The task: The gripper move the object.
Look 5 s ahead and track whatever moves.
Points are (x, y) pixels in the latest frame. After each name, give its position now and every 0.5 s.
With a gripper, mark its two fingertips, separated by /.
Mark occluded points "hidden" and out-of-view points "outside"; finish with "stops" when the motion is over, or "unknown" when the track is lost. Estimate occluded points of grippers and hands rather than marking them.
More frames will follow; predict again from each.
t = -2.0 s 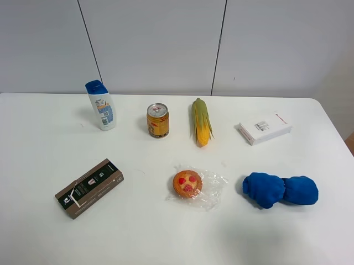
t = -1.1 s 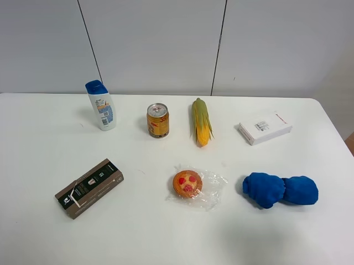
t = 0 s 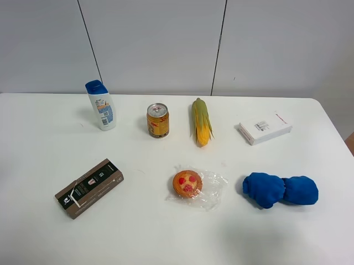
yellow corn cob with green husk: (202, 122) (202, 122) (202, 122) (202, 122) (202, 122) (202, 122) (202, 122) (202, 122) (202, 122) (202, 108) (192, 84)
black robot gripper: outside (13, 67)/(41, 70) (100, 57)/(121, 66) (136, 69)/(174, 74) (179, 80)/(218, 78) (188, 105)/(224, 104) (187, 113)/(222, 113) (186, 120)/(220, 121) (189, 121)/(216, 123) (195, 106)/(209, 113) (187, 81)/(198, 93)

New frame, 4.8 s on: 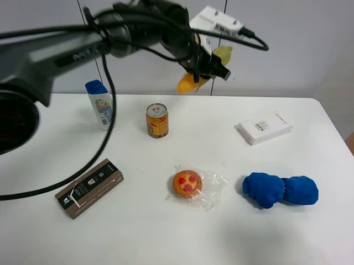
yellow corn cob with green husk: (205, 70) (173, 105) (141, 140) (127, 172) (126, 195) (125, 201) (125, 206) (126, 208) (126, 210) stops
black robot gripper: (198, 67)/(212, 77) (169, 102)/(178, 116) (141, 136)/(144, 156) (121, 167)/(140, 176) (118, 192)/(136, 203) (117, 198)/(135, 208) (117, 203)/(134, 213) (121, 199)/(139, 208) (143, 173)/(163, 178) (166, 147)/(186, 148) (84, 57)/(99, 54)

